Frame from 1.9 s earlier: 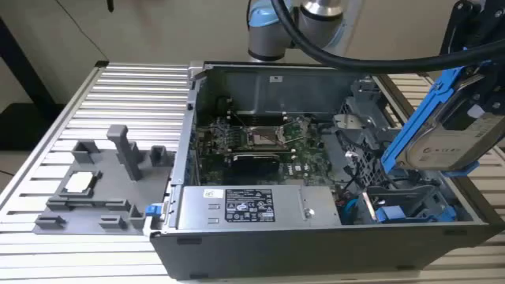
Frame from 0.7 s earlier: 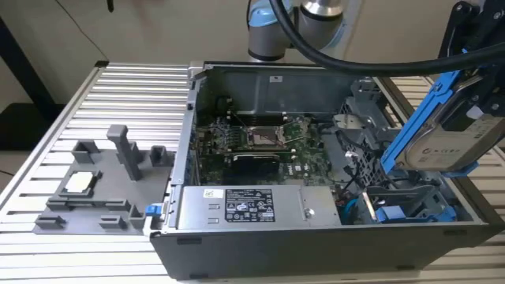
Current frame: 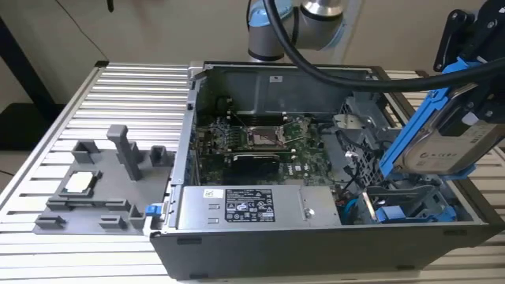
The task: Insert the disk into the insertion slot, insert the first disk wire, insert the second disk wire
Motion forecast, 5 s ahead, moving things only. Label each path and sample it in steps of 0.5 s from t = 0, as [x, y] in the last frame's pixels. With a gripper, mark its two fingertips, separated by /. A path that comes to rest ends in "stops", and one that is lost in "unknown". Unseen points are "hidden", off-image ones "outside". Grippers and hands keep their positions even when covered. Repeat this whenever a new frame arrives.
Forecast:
hard disk in blue caddy: [453, 125] [452, 128] [451, 130] [448, 133] [445, 138] [442, 142] [439, 147] [437, 150] [434, 154] [432, 157] [430, 160]
gripper: [435, 119]/[448, 133] [435, 121]/[448, 135] [433, 124]/[445, 138] [431, 127]/[442, 142] [428, 132]/[439, 146] [425, 136]/[436, 150] [422, 140]/[433, 154] [420, 144]/[430, 158] [418, 148]/[428, 162] [417, 151]/[427, 165] [415, 154]/[425, 168]

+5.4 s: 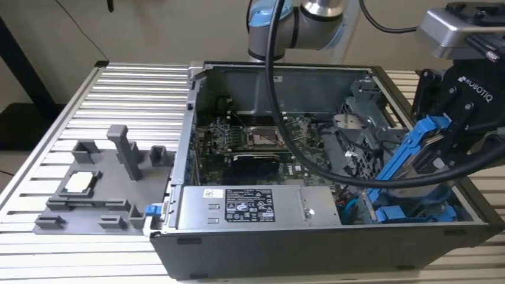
hard disk in blue caddy: [428, 163] [426, 165] [425, 168] [422, 172] [420, 176] [418, 179] [414, 185] [410, 191] [406, 197] [402, 203] [401, 205]
gripper: [413, 156]/[423, 170] [411, 157]/[421, 171] [409, 160]/[418, 174] [407, 164]/[416, 178] [405, 167]/[413, 181] [402, 171]/[410, 185] [400, 174]/[408, 188] [399, 175]/[407, 189] [399, 175]/[407, 189] [398, 172]/[409, 191] [400, 170]/[410, 189]

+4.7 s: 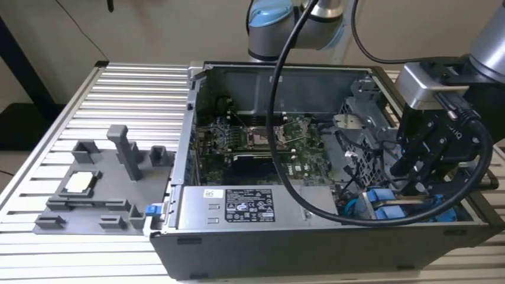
gripper: [398, 172]/[409, 191] [402, 167]/[413, 186] [409, 158]/[422, 176] [412, 155]/[424, 174] [420, 154]/[433, 173] [429, 152]/[442, 171] [431, 150]/[445, 168] [426, 146]/[440, 164] [428, 146]/[442, 163] [425, 143]/[439, 160] [422, 143]/[435, 159]

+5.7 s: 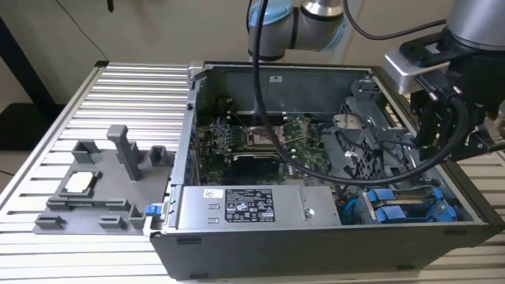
gripper: [421, 144]/[434, 161] [421, 144]/[434, 161] [421, 145]/[433, 160] [425, 150]/[429, 155] [425, 150]/[429, 155] [425, 150]/[429, 155] [425, 151]/[429, 156] [426, 153]/[430, 158] [426, 155]/[430, 160] [427, 159]/[431, 164] [429, 162]/[433, 167]

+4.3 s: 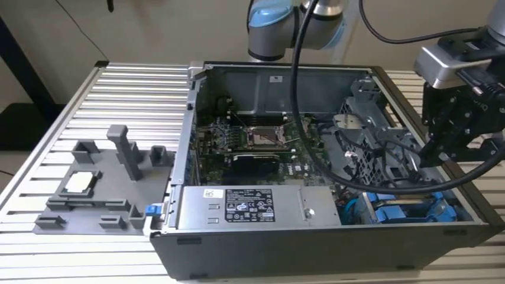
gripper: [427, 157]/[431, 162] [428, 161]/[432, 166] [430, 162]/[434, 168] [430, 164]/[434, 169] [430, 164]/[434, 170] [428, 166]/[432, 171] [428, 167]/[432, 172] [428, 170]/[432, 175] [428, 172]/[432, 177] stops

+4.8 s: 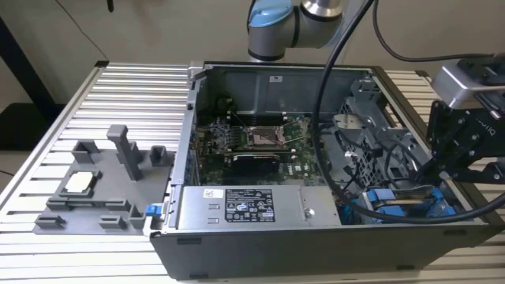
gripper: [426, 174]/[430, 179] [425, 175]/[429, 181] [425, 177]/[428, 182] [424, 178]/[428, 184] [423, 179]/[427, 185] [422, 180]/[426, 186] stops

